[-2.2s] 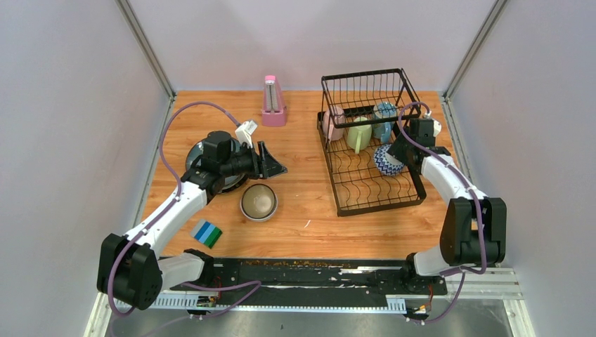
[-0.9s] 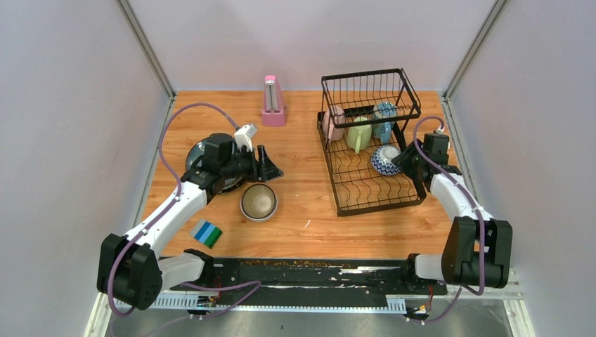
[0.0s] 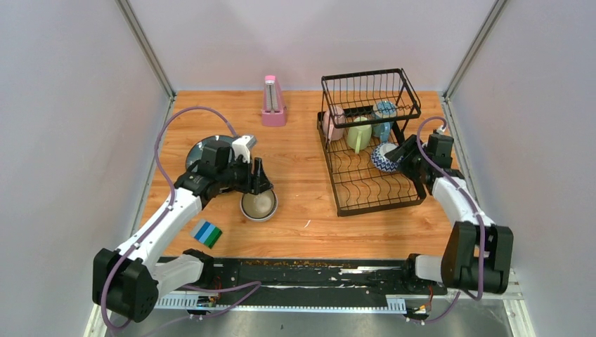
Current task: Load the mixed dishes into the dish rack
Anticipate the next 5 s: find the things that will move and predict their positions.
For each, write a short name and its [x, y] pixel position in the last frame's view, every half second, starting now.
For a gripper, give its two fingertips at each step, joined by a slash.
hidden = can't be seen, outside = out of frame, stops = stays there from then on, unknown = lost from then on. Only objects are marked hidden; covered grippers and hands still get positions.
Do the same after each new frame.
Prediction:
dark bowl with beige interior: [259, 201] [259, 201] [259, 201] [259, 201] [259, 196] [260, 193] [267, 192] [273, 191] stops
white bowl: [259, 204] [259, 204] [259, 204] [259, 204] [259, 200] [260, 197] [267, 196] [273, 195] stops
robot's left gripper: [260, 183]/[273, 186] [267, 194]/[280, 197] [266, 200]/[280, 201] [272, 197]/[280, 198] [275, 197]/[278, 197] [276, 197]/[279, 197] [285, 196]/[286, 197] [291, 197]/[292, 198] stops
robot's right gripper: [386, 155]/[397, 166] [376, 160]/[388, 174] [371, 164]/[383, 179] [370, 166]/[381, 181] stops

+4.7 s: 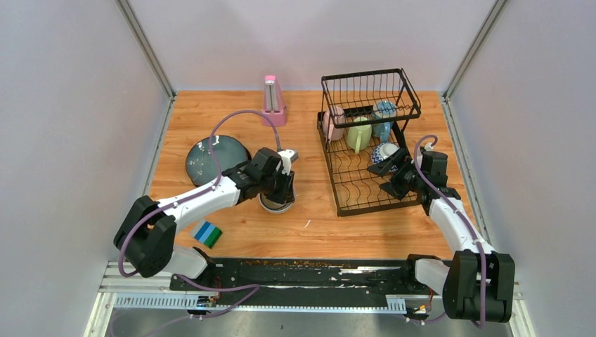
dark bowl with beige interior: [277, 193] [277, 193] [275, 191] [274, 190] [272, 190] [270, 188] [270, 186] [273, 181] [286, 175] [294, 177] [292, 175]
robot's left gripper: [290, 199]/[294, 200] [292, 199]/[293, 199] [290, 197]/[291, 198] [288, 196]/[289, 196] [283, 195]/[284, 195] [281, 192]/[282, 192] [283, 191]/[284, 191] [286, 185]/[287, 186] [294, 188]/[294, 189] [300, 193]/[300, 194] [299, 193]/[299, 193]
robot's right gripper: [368, 168]/[379, 184] [367, 169]/[379, 184] [367, 169]/[378, 185] [367, 169]/[378, 185] [367, 169]/[378, 185] [366, 169]/[378, 185] [364, 169]/[376, 186] [361, 165]/[371, 180] [352, 164]/[361, 179] [322, 166]/[331, 177] [305, 171]/[313, 181]

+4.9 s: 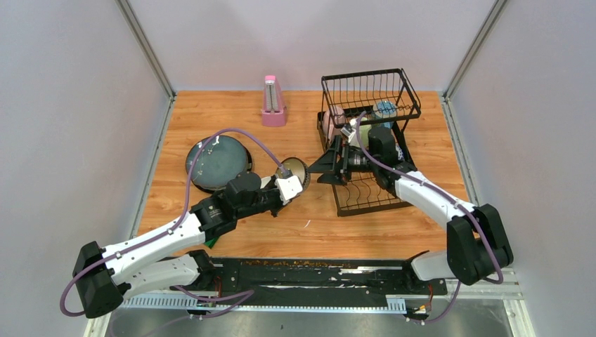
dark bowl with beige interior: [292, 175] [292, 174] [292, 174] [292, 174] [294, 175] [295, 174] [297, 173] [298, 172] [301, 174] [304, 175] [318, 175]
robot's left gripper: [299, 193]/[299, 193] [299, 193]/[299, 193] [300, 192]/[300, 193] [300, 192]/[300, 192] [301, 192]/[301, 193] [302, 191]/[302, 192] [304, 190]/[304, 191] [305, 189]/[305, 190] [305, 184]/[308, 190] [303, 179]/[309, 189] [272, 161]/[296, 179]
robot's right gripper: [307, 170]/[316, 179] [299, 173]/[306, 181] [298, 171]/[305, 180] [297, 172]/[304, 181] [298, 172]/[304, 180] [299, 172]/[305, 179] [299, 172]/[306, 178] [301, 171]/[308, 177] [302, 172]/[311, 178] [305, 172]/[314, 178] [315, 168]/[327, 174]

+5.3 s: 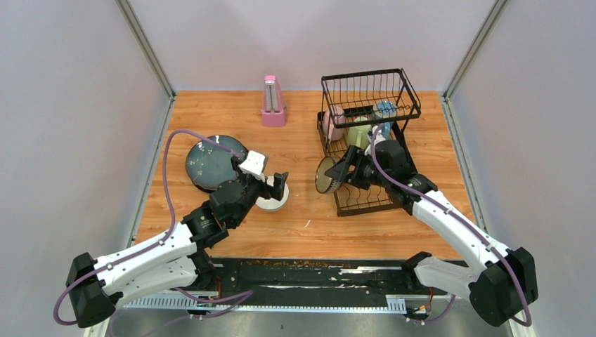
dark bowl with beige interior: [328, 175] [347, 173] [367, 170] [369, 171] [372, 171] [372, 170] [370, 170] [367, 167] [365, 165] stops
robot's left gripper: [261, 160]/[287, 171] [259, 162]/[286, 172] [252, 166]/[279, 173] [251, 167]/[278, 172] [249, 167]/[276, 173] [249, 168]/[276, 173] [249, 168]/[276, 173] [251, 169]/[277, 174] [253, 170]/[279, 176] [279, 165]/[302, 181] [338, 163]/[346, 188]
robot's right gripper: [326, 173]/[341, 178] [346, 168]/[365, 173] [357, 169]/[378, 170] [363, 168]/[385, 168] [365, 170]/[386, 169] [363, 170]/[384, 168] [358, 173]/[382, 171] [349, 184]/[373, 182] [348, 179]/[371, 180] [362, 169]/[378, 178] [387, 162]/[399, 175]

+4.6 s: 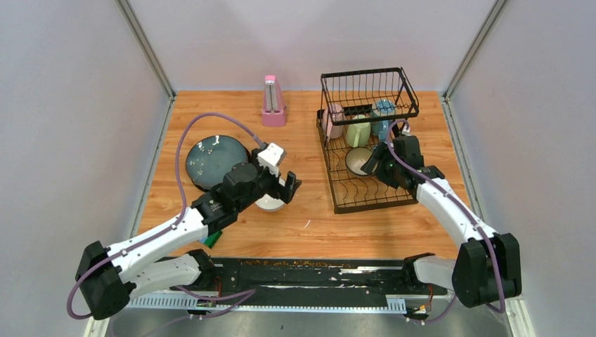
robot's left gripper: [279, 166]/[301, 181] [337, 163]/[346, 188] [358, 169]/[359, 190] [366, 166]/[366, 179] [363, 171]/[363, 180] [360, 178]/[360, 180] [362, 175]/[362, 177] [359, 166]/[360, 168] [362, 172]/[363, 174] stops
robot's right gripper: [361, 169]/[377, 177] [387, 162]/[398, 175] [395, 162]/[406, 176] [392, 166]/[402, 180] [392, 166]/[403, 181] [392, 166]/[403, 182] [377, 161]/[391, 180] [367, 155]/[375, 170] [360, 156]/[364, 170] [358, 157]/[361, 170] [356, 158]/[359, 169]

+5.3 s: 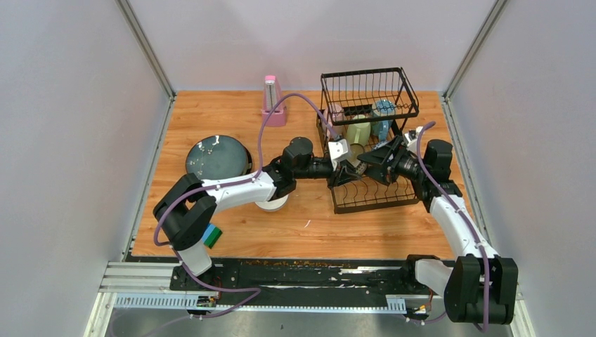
dark bowl with beige interior: [354, 161] [357, 163] [362, 165] [363, 166] [361, 168] [353, 167] [353, 167] [354, 170] stops
robot's left gripper: [362, 174]/[362, 178] [363, 167]/[366, 182] [349, 163]/[355, 183] [316, 148]/[332, 171] [274, 144]/[298, 157] [266, 145]/[291, 157] [265, 145]/[290, 157] [267, 146]/[291, 158] [267, 150]/[291, 162] [265, 158]/[289, 170] [258, 170]/[282, 178]
robot's right gripper: [358, 157]/[361, 169] [360, 159]/[365, 172] [365, 159]/[375, 170] [352, 161]/[371, 166] [352, 165]/[373, 162] [351, 168]/[370, 162] [349, 168]/[369, 161] [344, 172]/[367, 164] [336, 174]/[362, 167] [351, 163]/[374, 170] [354, 173]/[367, 184]

